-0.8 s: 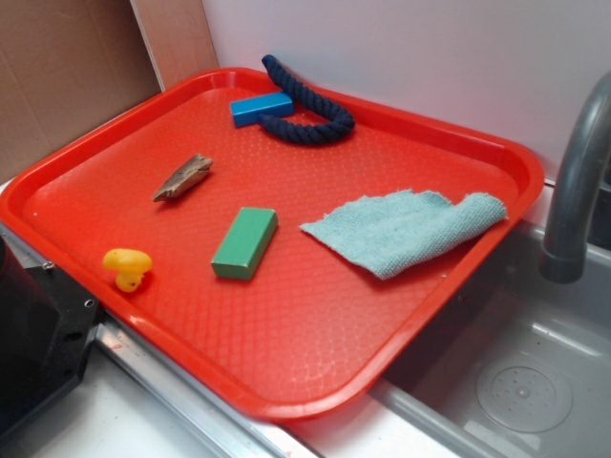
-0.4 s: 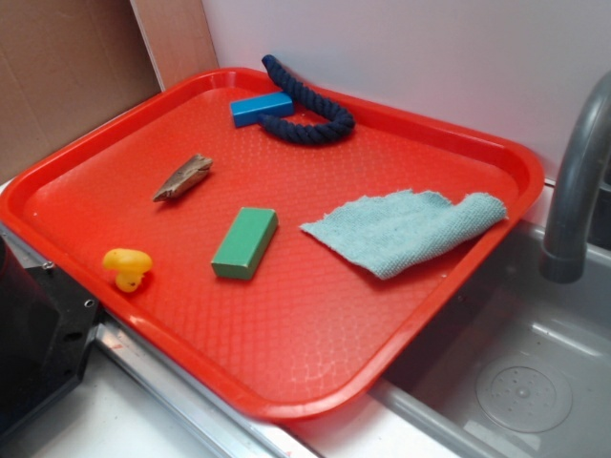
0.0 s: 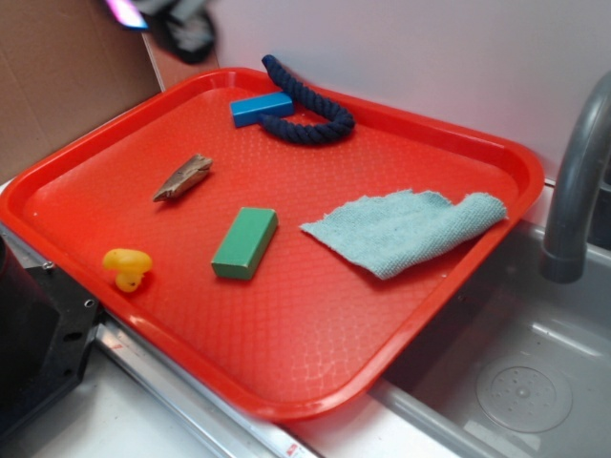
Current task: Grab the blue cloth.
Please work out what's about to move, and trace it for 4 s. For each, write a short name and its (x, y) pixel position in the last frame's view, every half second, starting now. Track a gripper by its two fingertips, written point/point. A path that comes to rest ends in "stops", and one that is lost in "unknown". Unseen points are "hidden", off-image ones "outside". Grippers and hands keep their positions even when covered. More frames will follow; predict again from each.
light blue cloth: (403, 231) (403, 231) (403, 231) (404, 229) (407, 225) (405, 217) (379, 189) (291, 132) (216, 86)
robot's right gripper: (171, 42)/(214, 67) (331, 140)/(361, 192) (379, 206)/(391, 264) (380, 213)/(389, 274) (406, 227)/(416, 287) (406, 215)/(419, 266) (374, 195)/(383, 217) (322, 151)/(330, 162) (146, 2)/(163, 5)

